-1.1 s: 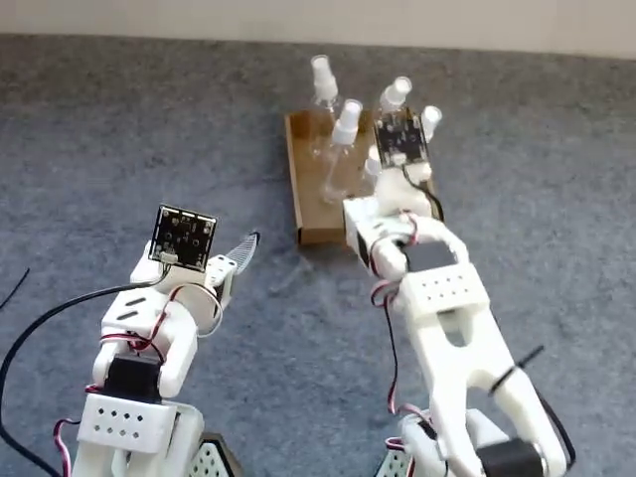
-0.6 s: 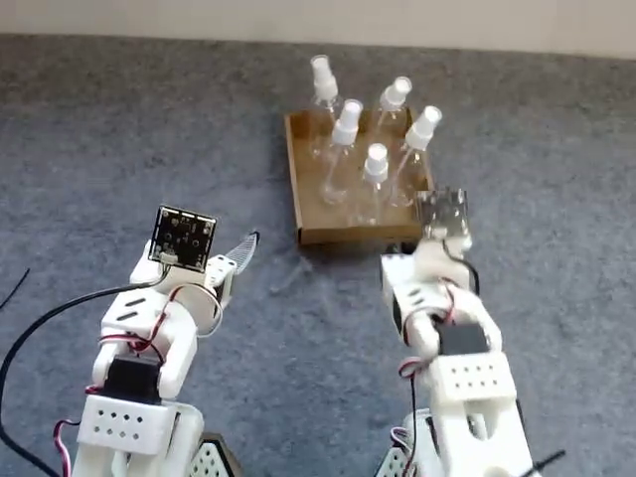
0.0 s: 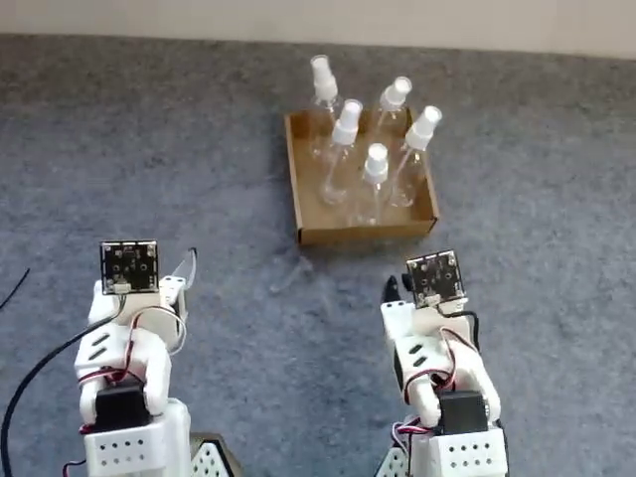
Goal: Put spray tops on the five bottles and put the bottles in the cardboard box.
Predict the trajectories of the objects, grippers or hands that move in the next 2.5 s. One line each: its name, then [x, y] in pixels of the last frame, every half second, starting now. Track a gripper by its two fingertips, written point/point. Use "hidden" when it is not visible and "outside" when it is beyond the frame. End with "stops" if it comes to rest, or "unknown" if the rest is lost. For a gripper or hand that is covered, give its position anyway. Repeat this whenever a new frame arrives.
left gripper: [121, 258]/[193, 249] [150, 291]/[171, 292] [160, 319]/[170, 325] stops
right gripper: [392, 276]/[405, 275] [391, 286]/[404, 283] [391, 332]/[403, 329] stops

